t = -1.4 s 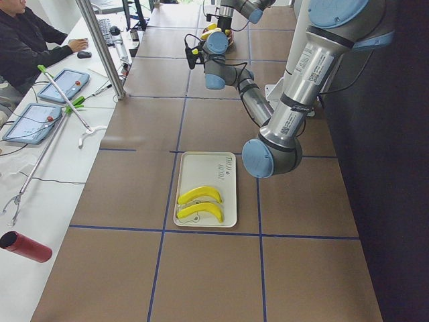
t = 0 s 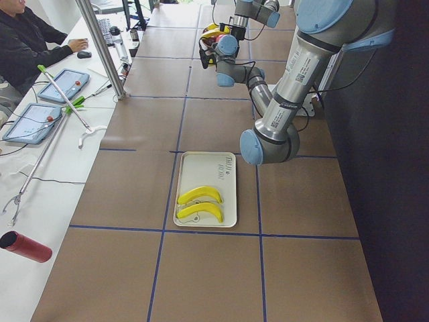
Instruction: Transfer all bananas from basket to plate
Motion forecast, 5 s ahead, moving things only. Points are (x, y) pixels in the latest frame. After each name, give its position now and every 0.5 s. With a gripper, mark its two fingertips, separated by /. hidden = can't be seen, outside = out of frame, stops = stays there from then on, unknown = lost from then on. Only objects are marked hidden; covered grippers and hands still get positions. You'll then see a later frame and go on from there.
bright yellow banana: (223, 62) (220, 65) (217, 68) (213, 88) (209, 125) (205, 162) (204, 172) (204, 178) stops
robot's left gripper: (217, 70)/(213, 55) (216, 66)/(215, 60) (214, 66)/(212, 60) (200, 93)/(199, 88) (200, 144)/(199, 138) (200, 166)/(199, 161) (200, 175)/(199, 170) (200, 176)/(196, 163) (194, 156)/(190, 141) (195, 138)/(192, 123) (197, 134)/(195, 119)
robot's right gripper: (232, 65)/(231, 63) (233, 64)/(232, 62) (235, 59)/(232, 58) (236, 50)/(233, 49) (230, 46)/(229, 44) (228, 45)/(227, 43) (229, 44)/(227, 42) (224, 39)/(224, 36) (221, 25)/(221, 21) (221, 22)/(219, 16) (219, 27)/(217, 21)

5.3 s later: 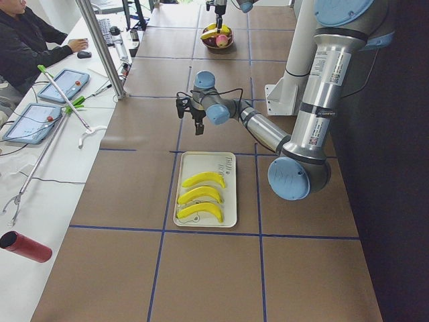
darker yellow banana: (214, 34) (214, 33) (214, 33) (212, 35) (209, 37) (207, 40) (220, 55) (224, 58) (225, 59) stops
robot's left gripper: (198, 134)/(195, 119) (198, 133)/(195, 118) (198, 133)/(195, 118) (198, 132)/(195, 117) (199, 126)/(195, 111) (203, 99)/(198, 84) (207, 76)/(202, 59) (212, 65)/(207, 49) (215, 67)/(211, 51) (219, 67)/(215, 52) (219, 63)/(217, 54)
robot's right gripper: (218, 31)/(217, 25) (219, 33)/(217, 27) (218, 32)/(218, 29) (218, 25)/(217, 23) (214, 23)/(213, 22) (211, 37)/(211, 37) (222, 53)/(221, 54) (231, 60)/(230, 61) stops

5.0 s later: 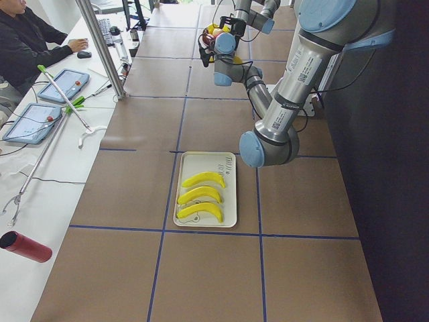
darker yellow banana: (227, 60) (227, 60) (218, 85) (208, 113) (203, 140) (205, 163) (205, 165) stops
robot's left gripper: (219, 63)/(217, 54) (219, 63)/(217, 57) (208, 73)/(206, 67) (194, 109)/(193, 104) (194, 146)/(192, 142) (198, 166)/(195, 161) (200, 163)/(193, 150) (192, 151)/(188, 136) (173, 168)/(173, 151) (168, 214)/(173, 191) (186, 241)/(191, 217)
robot's right gripper: (232, 58)/(231, 59) (233, 54)/(231, 58) (232, 50)/(230, 56) (232, 48)/(230, 53) (229, 47)/(228, 51) (227, 47)/(226, 50) (217, 44)/(217, 45) (206, 33)/(205, 28) (202, 14)/(199, 9) (201, 5)/(199, 1) (201, 2)/outside

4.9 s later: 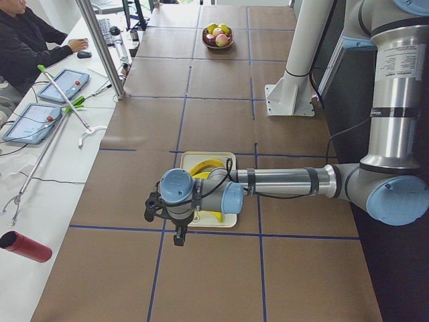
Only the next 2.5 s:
robot's right gripper: (201, 2)/outside (203, 2)/outside (208, 1)/outside (213, 1)/outside outside outside

